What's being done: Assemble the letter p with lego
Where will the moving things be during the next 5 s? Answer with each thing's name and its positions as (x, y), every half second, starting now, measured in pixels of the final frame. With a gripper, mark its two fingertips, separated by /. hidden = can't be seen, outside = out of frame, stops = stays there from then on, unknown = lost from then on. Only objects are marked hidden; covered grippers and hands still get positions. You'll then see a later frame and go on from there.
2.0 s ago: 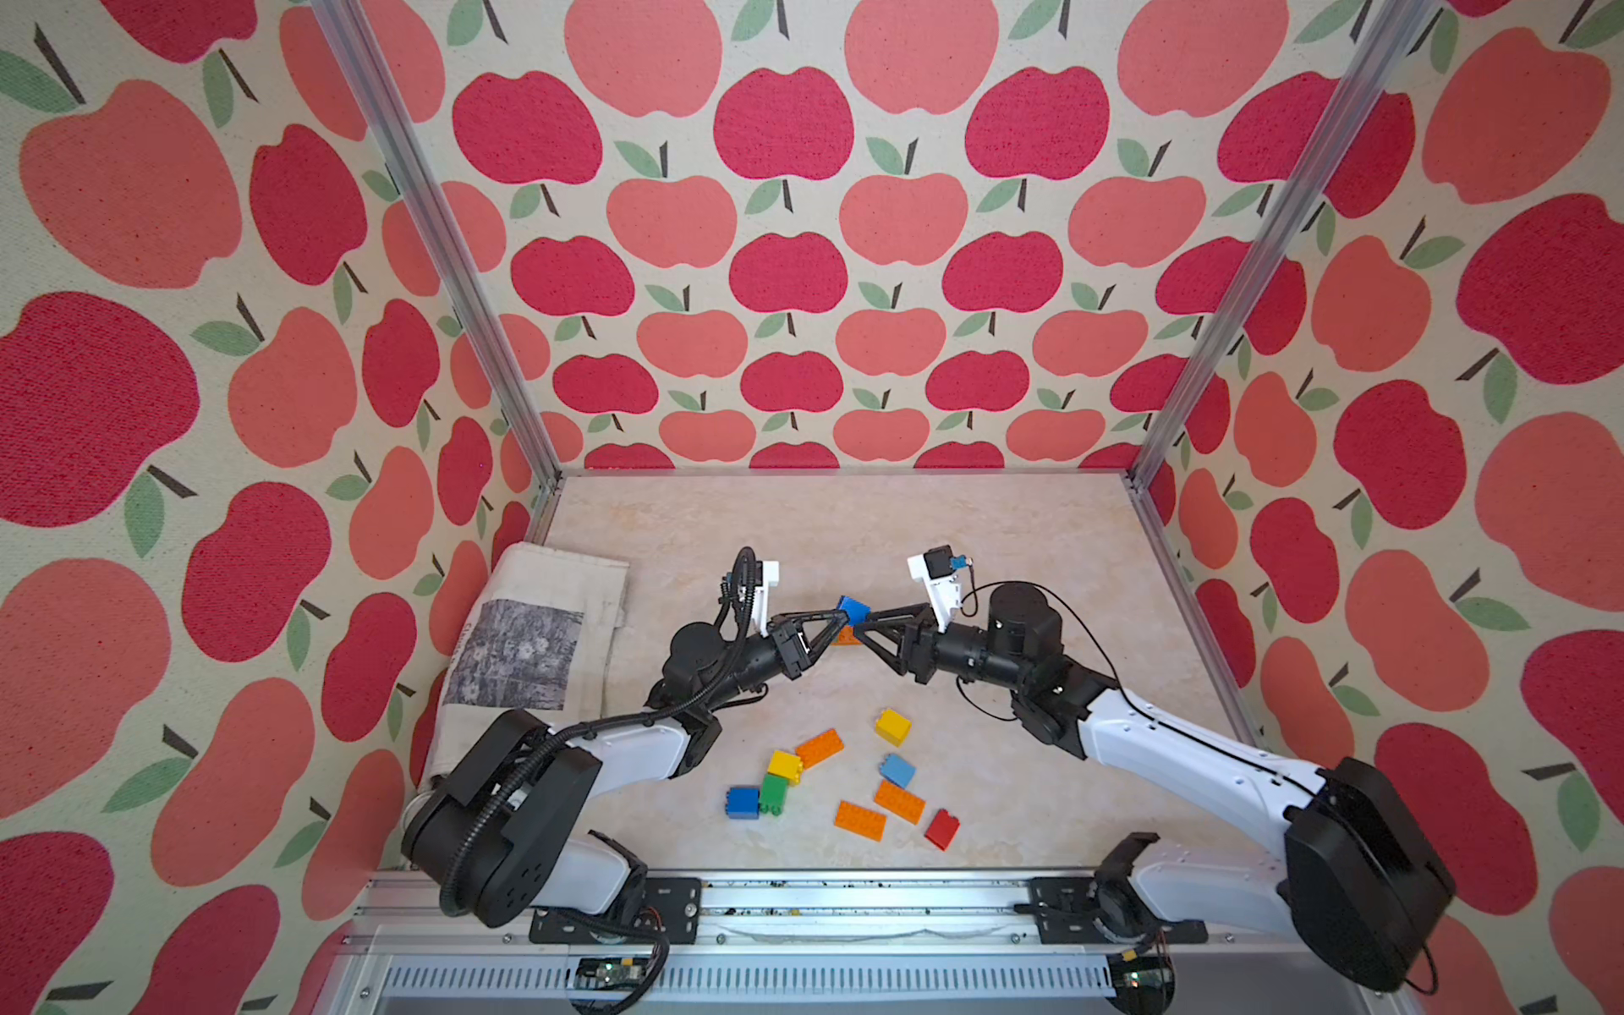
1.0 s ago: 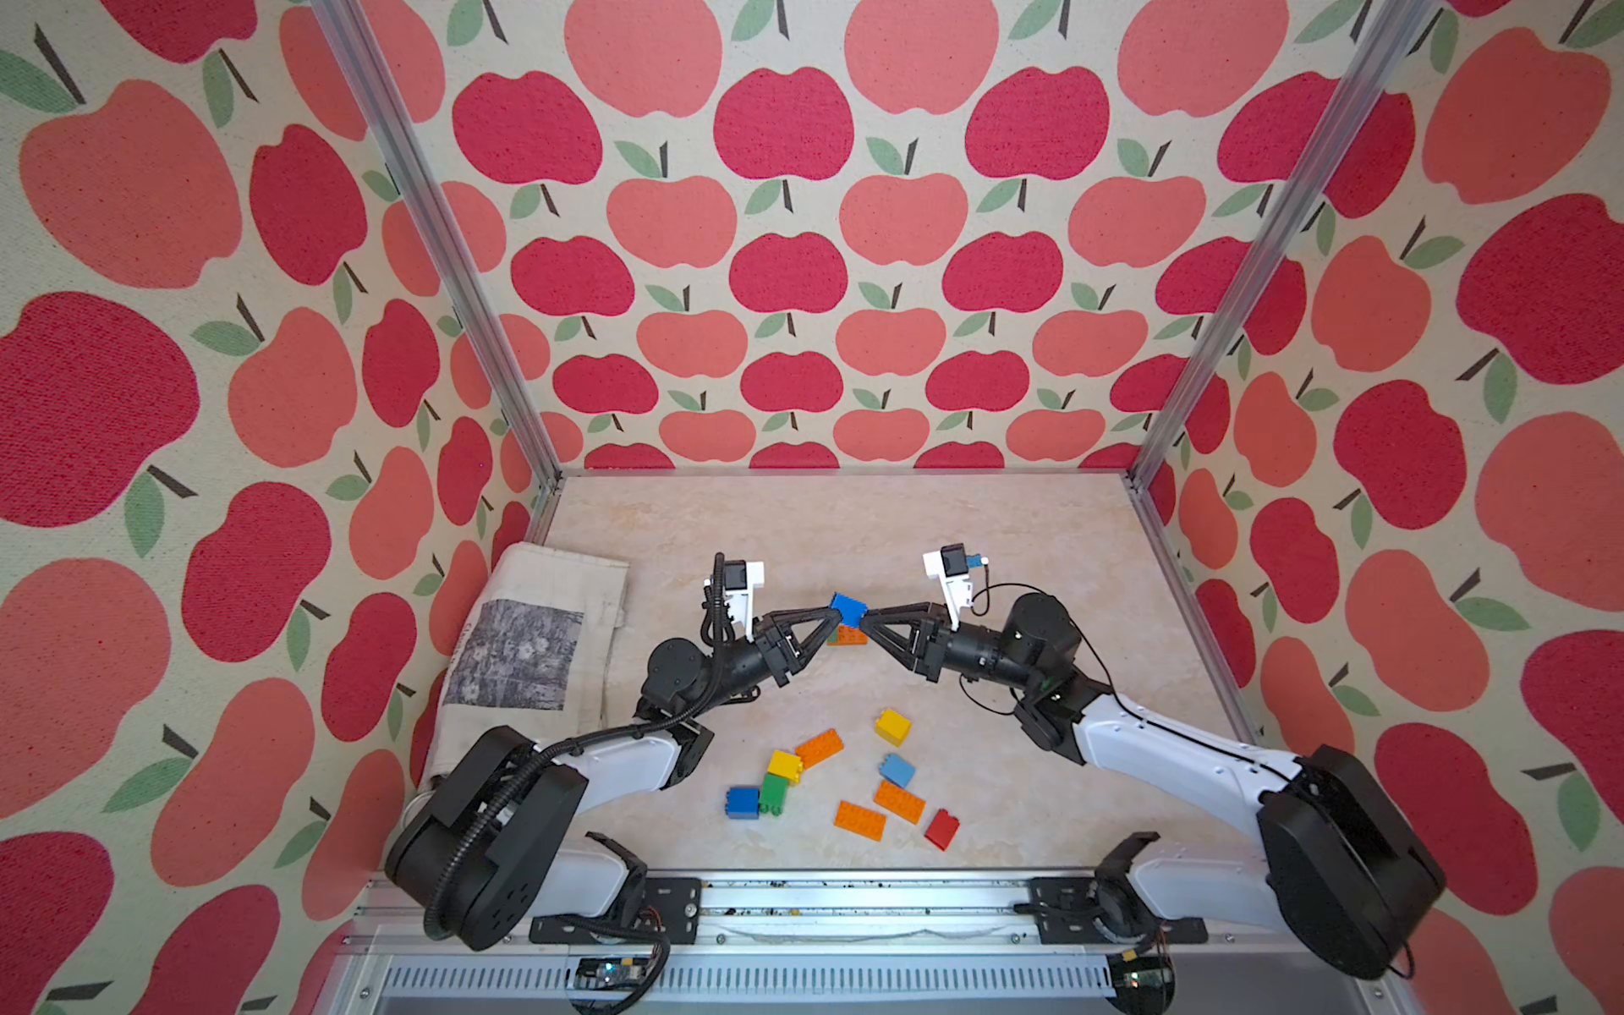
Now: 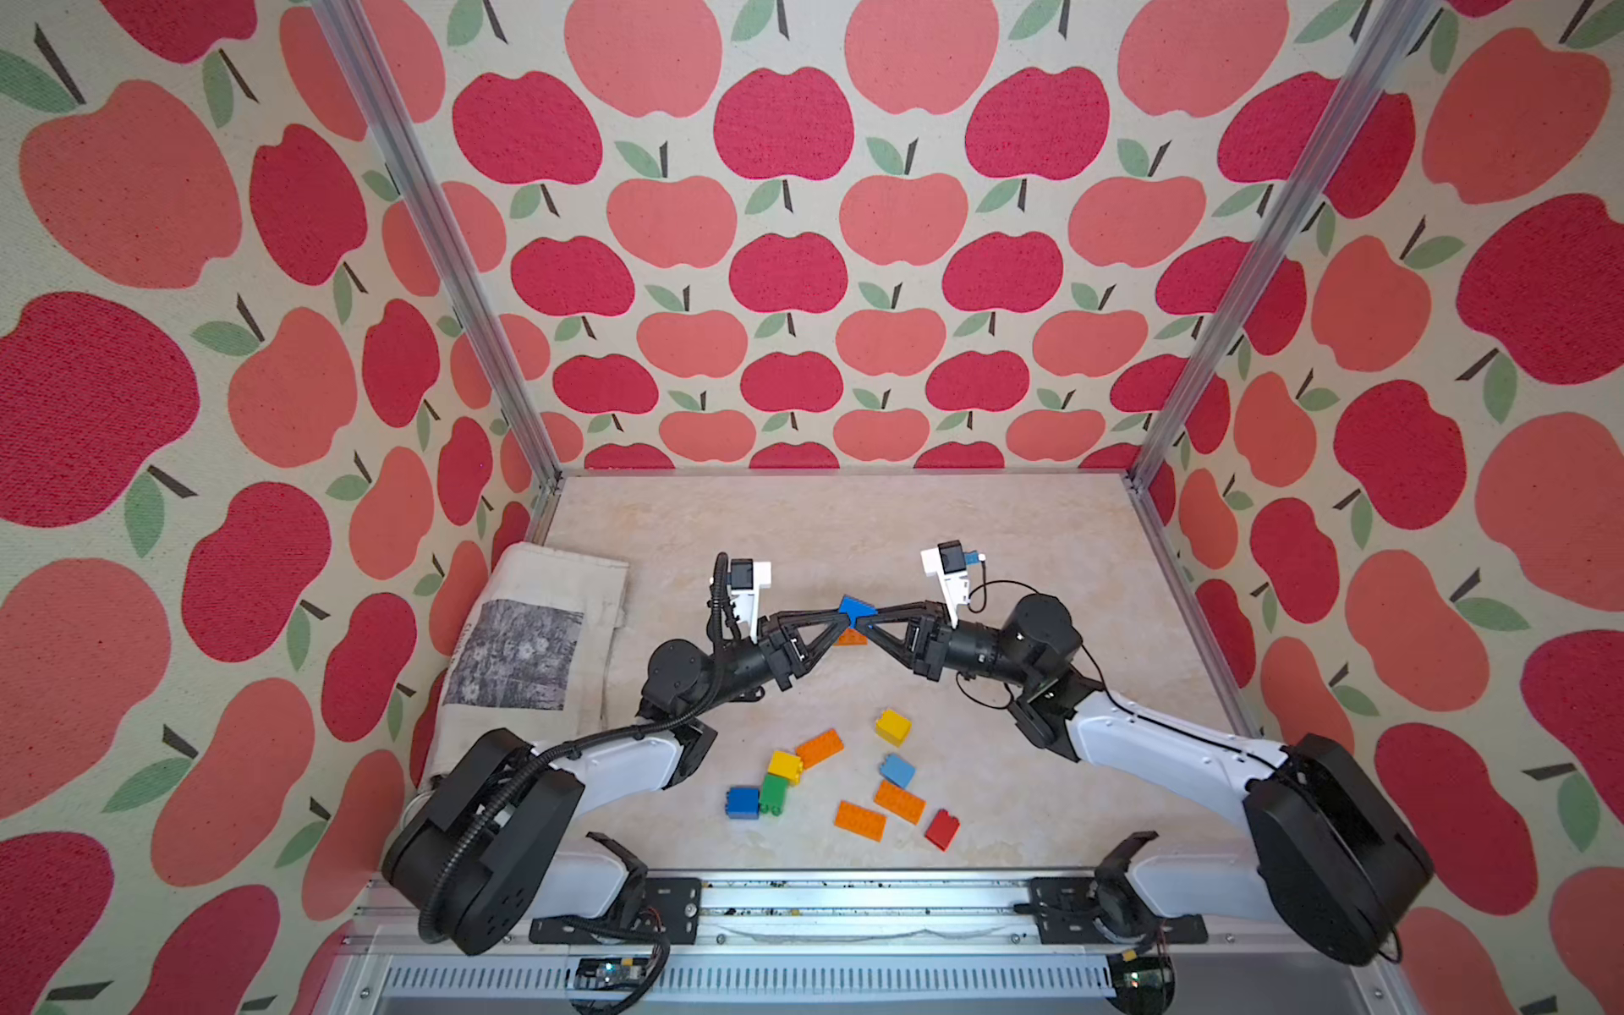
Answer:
blue lego brick: (855, 612) (896, 589) hidden hidden (865, 617) (864, 620) (862, 623) (861, 624) (863, 624) stops
robot's left gripper: (845, 616)/(847, 619) (778, 610)/(802, 612) (713, 644)/(740, 632) (701, 662)/(729, 649) (697, 673)/(726, 662) (688, 670)/(719, 659) (687, 672)/(719, 661) stops
robot's right gripper: (857, 622)/(858, 618) (897, 601)/(906, 601) (898, 621)/(908, 620) (869, 617)/(879, 616) (860, 619)/(870, 617) (858, 621)/(868, 619) stops

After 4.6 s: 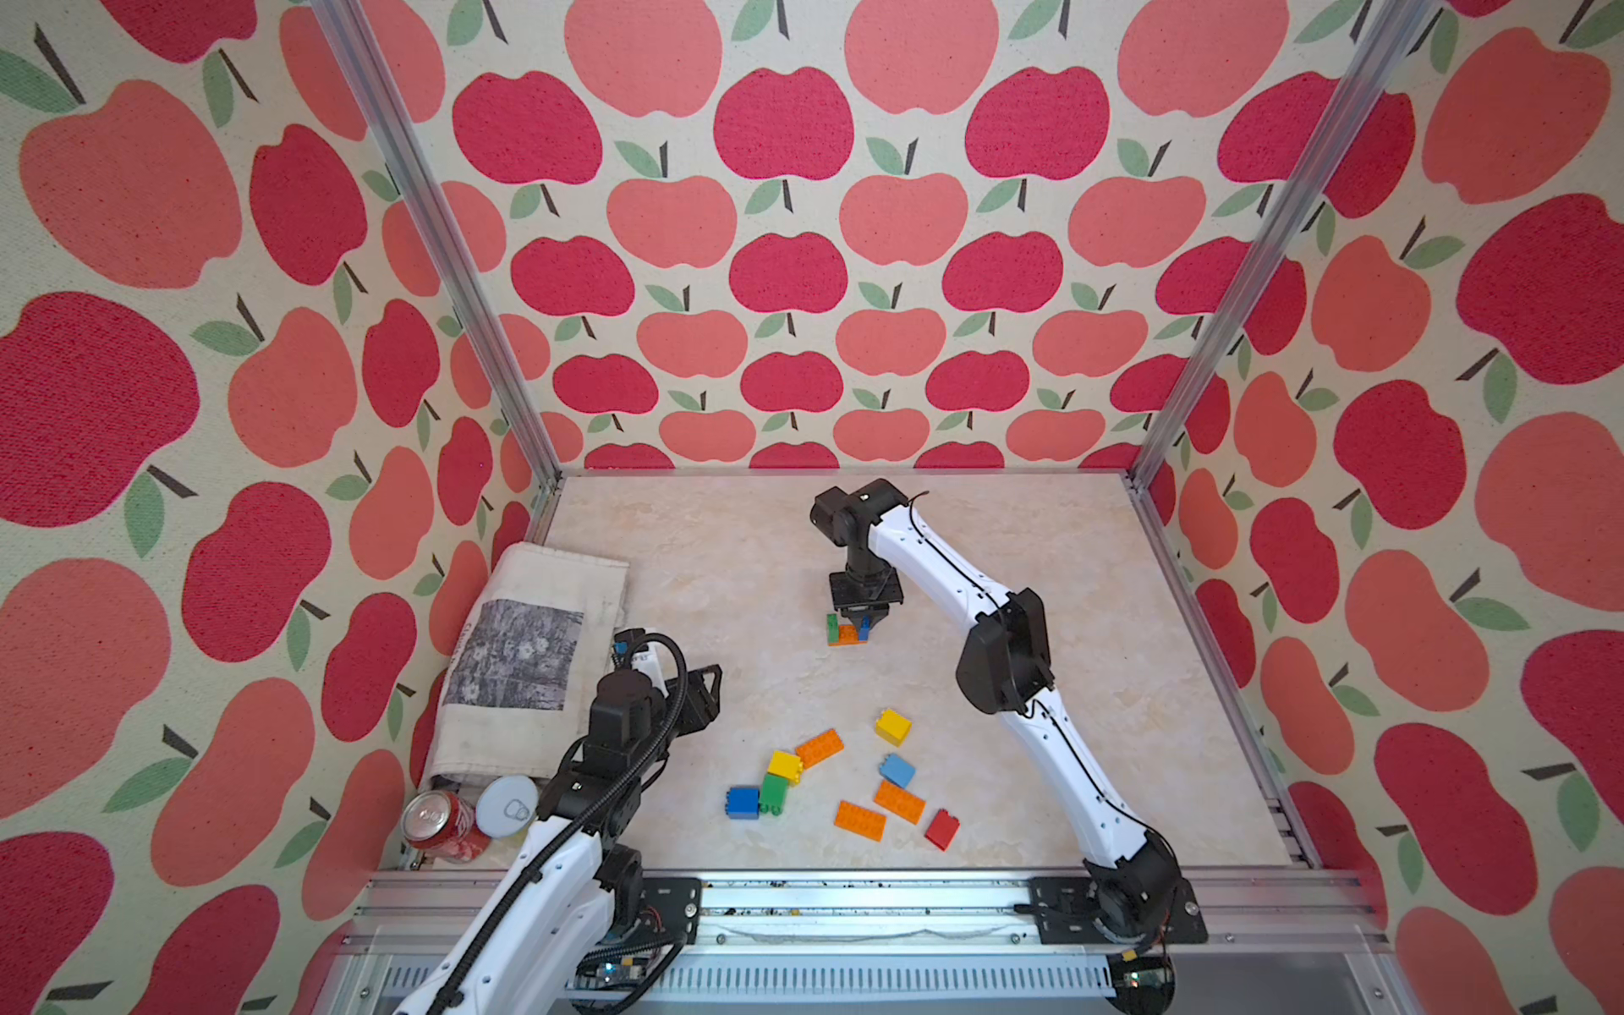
long orange lego brick: (898, 802) (898, 802) (898, 802) (898, 802) (898, 802) (898, 802) (898, 801) (897, 779) (891, 719) (878, 660) (870, 632)
robot's left gripper: (686, 680)/(718, 669) (690, 686)/(723, 675) (715, 665)/(749, 659) (727, 667)/(762, 660) (714, 662)/(750, 652) (703, 664)/(739, 653) (702, 668)/(737, 656) (700, 671)/(735, 659) (706, 674)/(739, 661) (716, 683)/(749, 671) (723, 682)/(755, 670)
robot's right gripper: (858, 628)/(868, 627) (870, 637)/(880, 636) (867, 652)/(895, 648) (895, 687)/(930, 669) (889, 793)/(916, 759) (894, 820)/(916, 788) (895, 812)/(907, 794) (892, 799)/(903, 779) (883, 729)/(894, 709) (881, 662)/(886, 642) (874, 632)/(874, 613)

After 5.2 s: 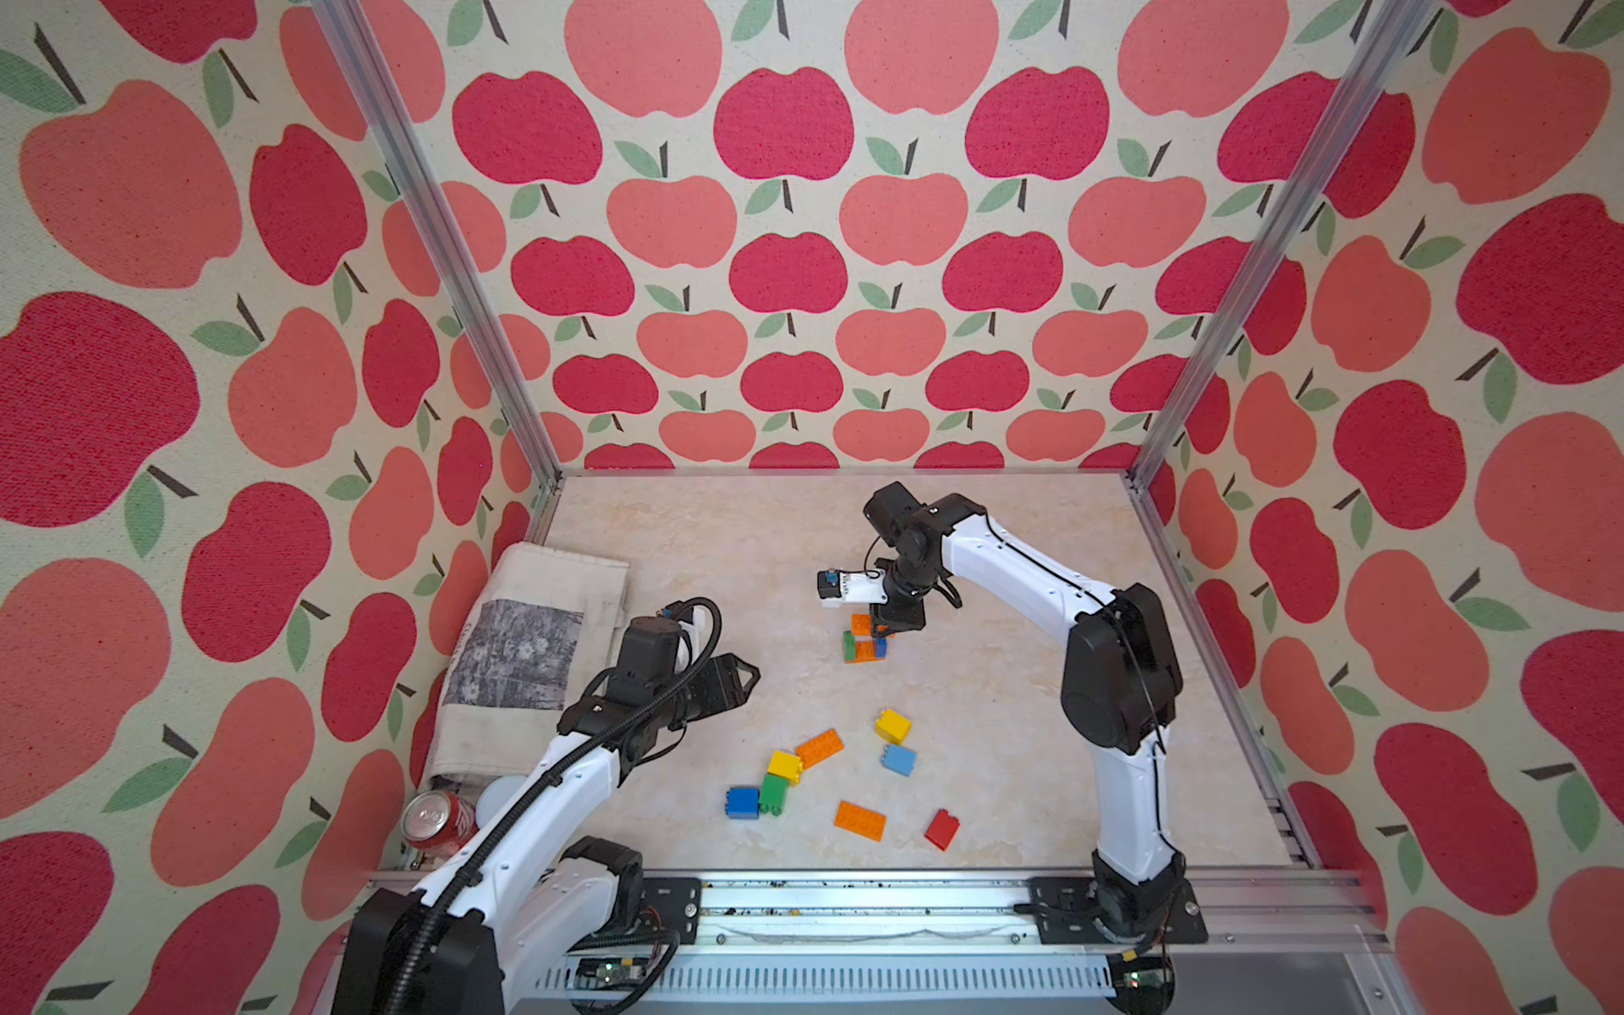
robot's left gripper: (726, 685)/(758, 673) (728, 686)/(759, 674) (727, 686)/(758, 675) (726, 687)/(758, 676) (726, 687)/(758, 676) (728, 688)/(760, 677) (782, 661)/(814, 653) (810, 638)/(837, 630) (824, 641)/(848, 634) stops
robot's right gripper: (876, 635)/(875, 617) (873, 633)/(871, 615) (868, 641)/(865, 624) (870, 644)/(867, 627) (868, 646)/(864, 626) (863, 641)/(859, 614) (873, 600)/(886, 579) (877, 624)/(894, 610) (878, 625)/(892, 614) (878, 631)/(892, 622) (886, 617)/(910, 605)

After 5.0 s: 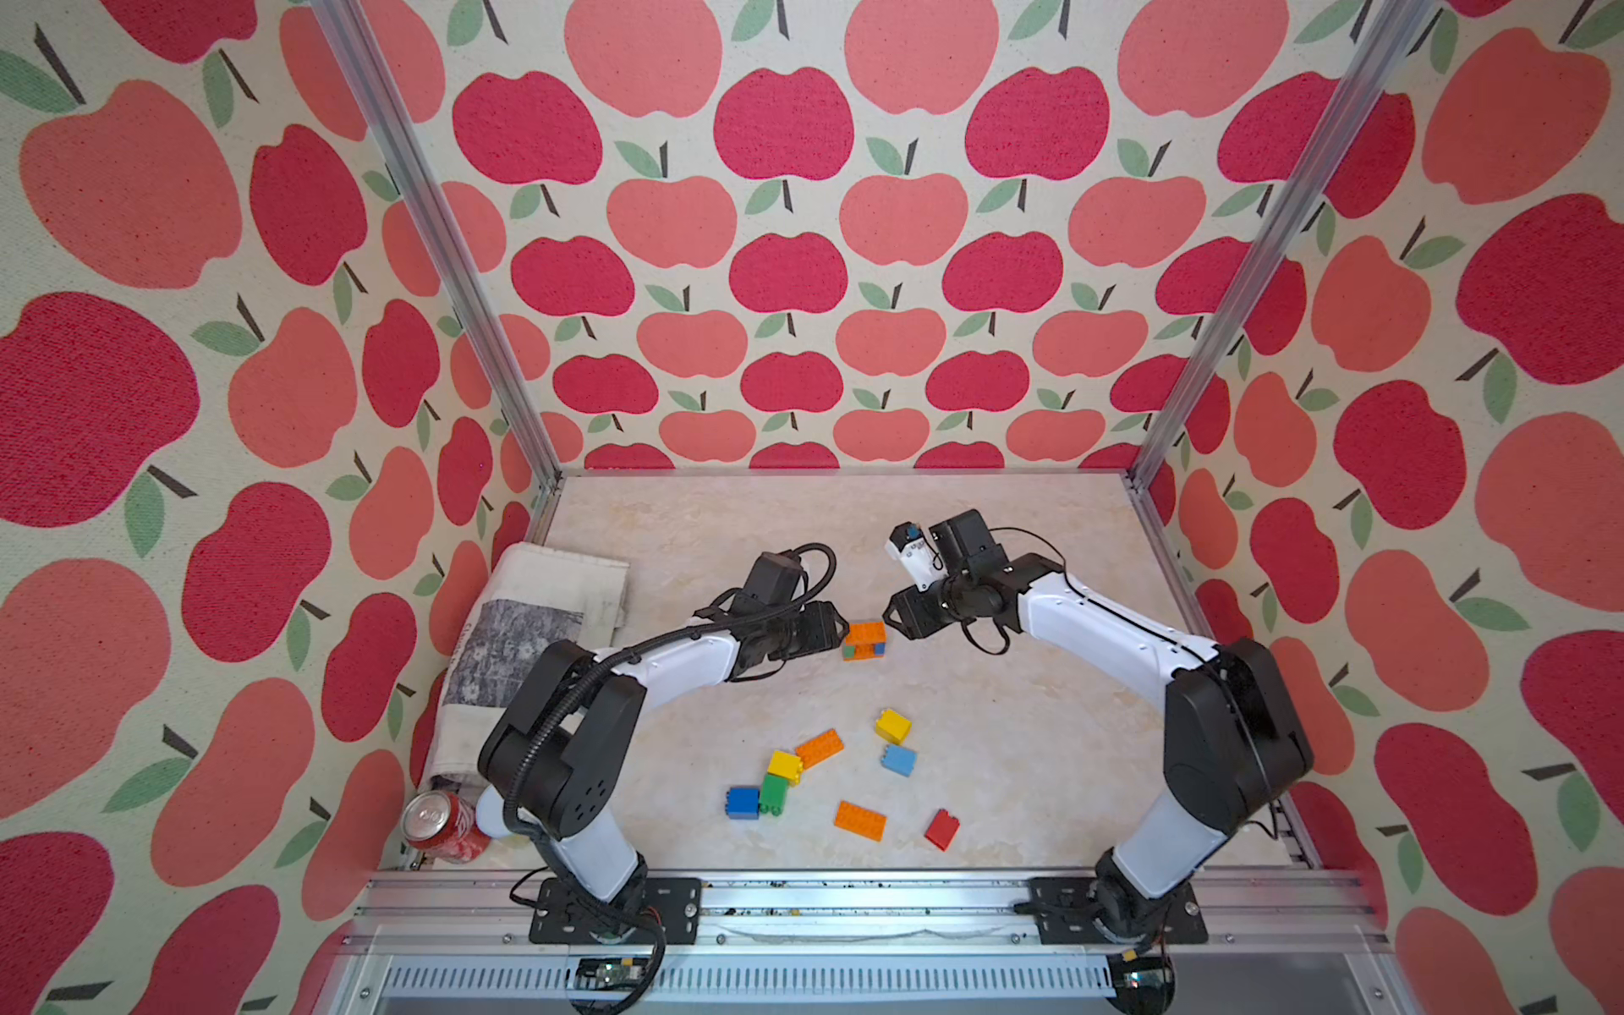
yellow lego brick: (893, 726) (893, 726) (893, 726) (893, 726) (893, 724) (880, 699) (839, 691) (818, 681) (805, 687) (790, 688) (774, 667)
robot's left gripper: (819, 635)/(849, 627) (762, 671)/(798, 666) (715, 700)/(750, 689) (724, 701)/(759, 691) (727, 705)/(761, 693) (740, 699)/(771, 688) (759, 693)/(797, 683) (774, 692)/(809, 687) (787, 693)/(806, 690) (794, 691)/(806, 690) (749, 655)/(766, 649)
robot's right gripper: (885, 619)/(909, 607) (901, 690)/(925, 673) (897, 747)/(920, 726) (889, 736)/(911, 713) (885, 726)/(898, 711) (876, 702)/(889, 687) (832, 702)/(843, 683) (808, 695)/(818, 673) (796, 705)/(805, 682) (795, 706)/(803, 683) (822, 699)/(842, 661)

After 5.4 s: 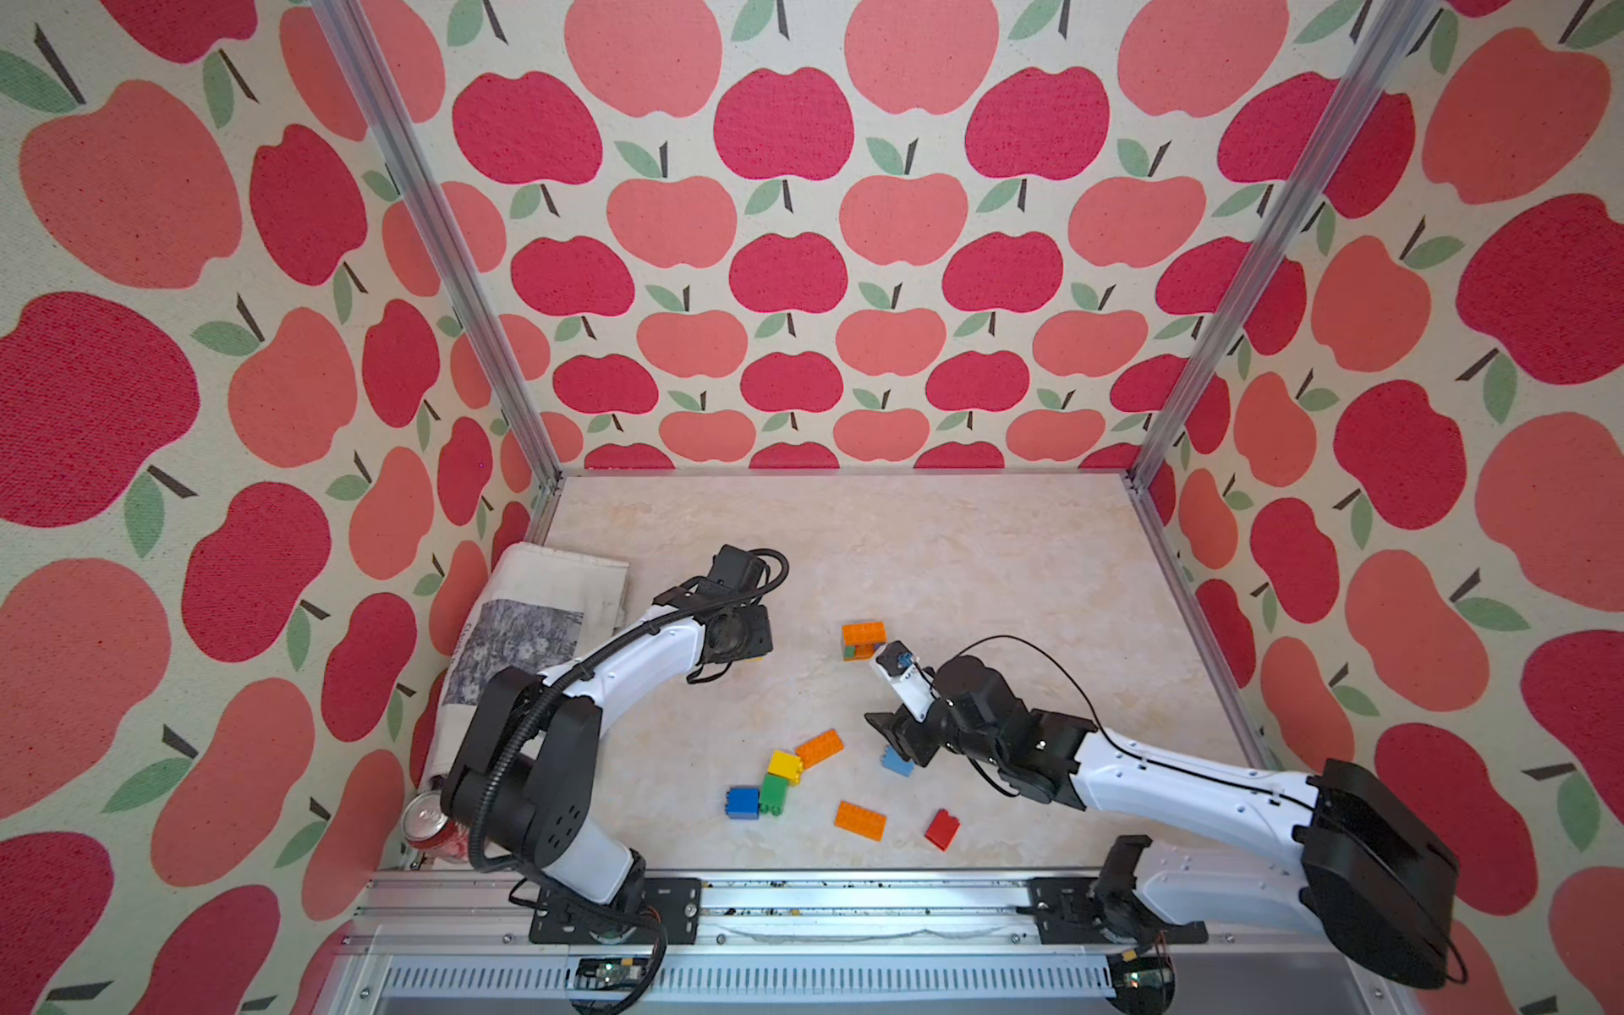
yellow lego brick: (784, 766) (784, 766) (784, 766) (784, 766) (783, 766) (780, 766) (787, 762) (801, 725) (802, 693) (794, 681) (789, 678)
robot's left gripper: (740, 642)/(759, 639) (744, 651)/(763, 648) (741, 656)/(777, 650) (702, 672)/(744, 659) (673, 682)/(713, 663) (670, 687)/(709, 666) (674, 687)/(713, 666) (724, 677)/(758, 663) (760, 683)/(789, 674) (770, 678)/(790, 671) (780, 671)/(791, 667)
robot's right gripper: (867, 716)/(892, 686) (881, 719)/(908, 693) (875, 732)/(900, 706) (837, 769)/(853, 736) (792, 775)/(803, 738) (783, 791)/(790, 753) (782, 776)/(788, 750) (802, 714)/(811, 692) (800, 706)/(809, 683) (789, 692)/(800, 669) (786, 688)/(797, 666)

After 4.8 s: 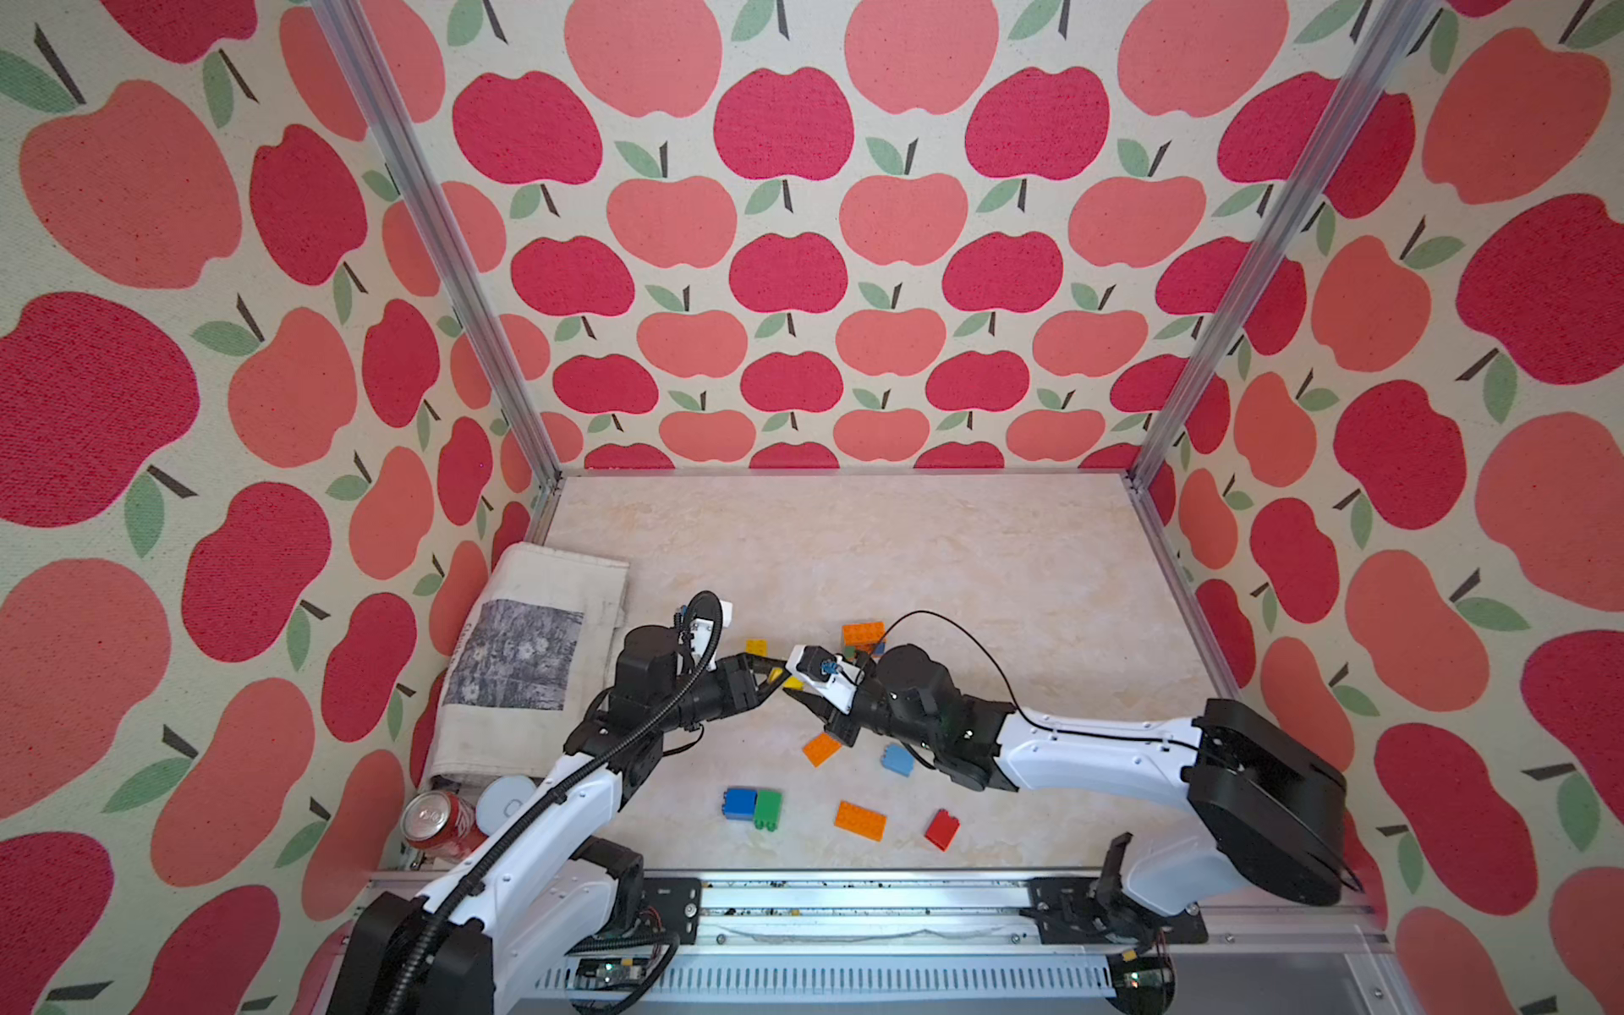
yellow lego brick: (789, 678) (783, 665) (779, 651) (790, 654) (799, 660) (803, 649) (815, 632) (839, 656) (845, 662) hidden hidden
robot's left gripper: (777, 673)/(791, 668) (778, 667)/(789, 663) (768, 646)/(774, 638) (776, 649)/(782, 642) (789, 656)/(795, 650) (769, 652)/(786, 638) (709, 660)/(746, 636) (738, 649)/(769, 631) (771, 666)/(798, 654) stops
robot's right gripper: (786, 689)/(797, 666) (782, 691)/(799, 656) (785, 693)/(806, 653) (792, 679)/(810, 642) (786, 672)/(797, 647) (791, 668)/(801, 646) (811, 645)/(825, 628) (844, 673)/(857, 655) stops

